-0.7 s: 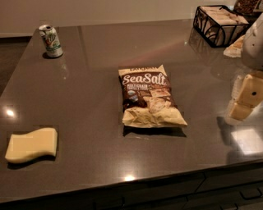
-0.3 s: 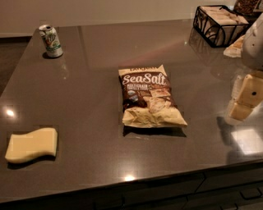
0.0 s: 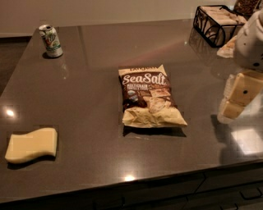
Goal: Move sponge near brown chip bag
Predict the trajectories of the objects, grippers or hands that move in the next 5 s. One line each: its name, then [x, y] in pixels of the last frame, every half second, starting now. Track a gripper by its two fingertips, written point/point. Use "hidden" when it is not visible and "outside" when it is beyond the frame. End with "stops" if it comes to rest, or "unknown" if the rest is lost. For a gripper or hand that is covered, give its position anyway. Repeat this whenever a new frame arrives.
yellow sponge: [32, 145] [32, 145] [32, 145] [32, 145] [32, 145] [32, 145] [32, 145] [32, 145] [34, 134] [42, 115] [62, 98]
robot gripper: [223, 121]/[219, 54] [191, 119]/[187, 55] [154, 126]/[150, 62] [117, 141]/[114, 76] [85, 159]/[84, 94] [56, 174]/[56, 108] [42, 175]/[40, 116] [37, 166]/[35, 127] [41, 146]/[39, 123] [49, 124]/[47, 105] [68, 108]/[66, 89]

